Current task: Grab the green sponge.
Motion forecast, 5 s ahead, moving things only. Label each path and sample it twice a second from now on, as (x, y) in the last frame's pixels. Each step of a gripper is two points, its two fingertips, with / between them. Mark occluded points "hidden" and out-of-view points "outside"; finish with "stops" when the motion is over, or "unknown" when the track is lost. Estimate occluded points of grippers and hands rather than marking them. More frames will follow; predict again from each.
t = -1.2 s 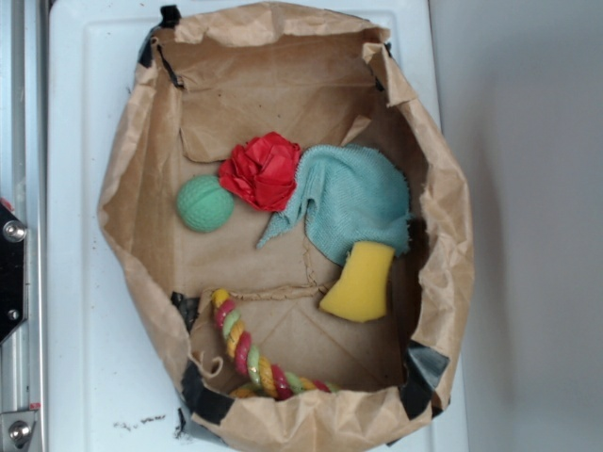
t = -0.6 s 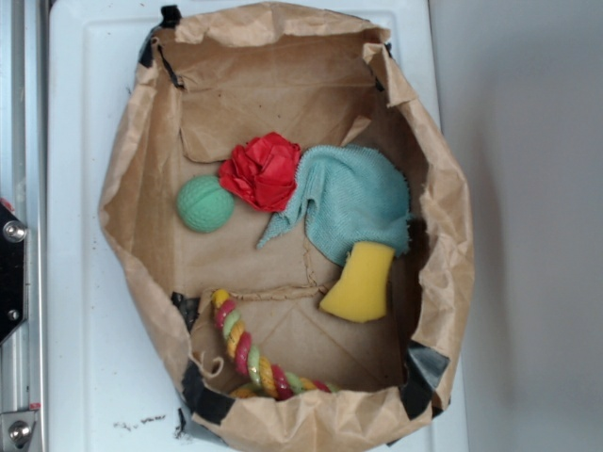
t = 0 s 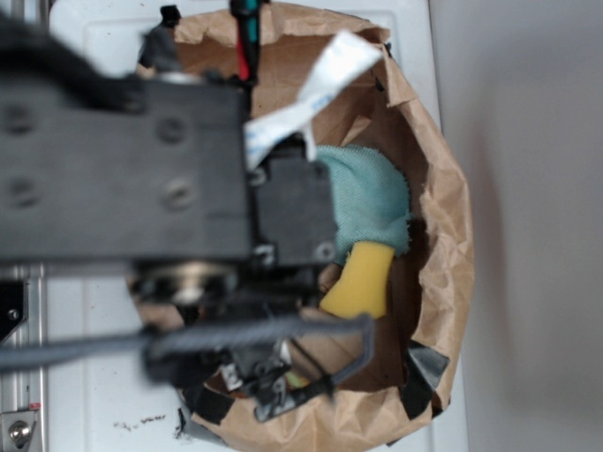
yellow sponge: (361, 283) (361, 283) (361, 283) (362, 286) (365, 289) (359, 287) (353, 284) (347, 282) (334, 268) (308, 240) (292, 223)
teal cloth: (346, 201) (346, 201) (346, 201) (346, 201) (346, 201) (346, 201) (346, 201) (346, 201) (347, 206) (349, 220) (351, 229)
black robot gripper: (219, 256)/(249, 347) (272, 246)/(308, 323) (278, 244)/(320, 313) (299, 245)/(347, 299) (330, 248)/(383, 283) (330, 254)/(378, 284) (330, 260)/(374, 285) (331, 266)/(370, 286) (325, 252)/(353, 278) (312, 217)/(317, 262) (303, 196)/(296, 252)

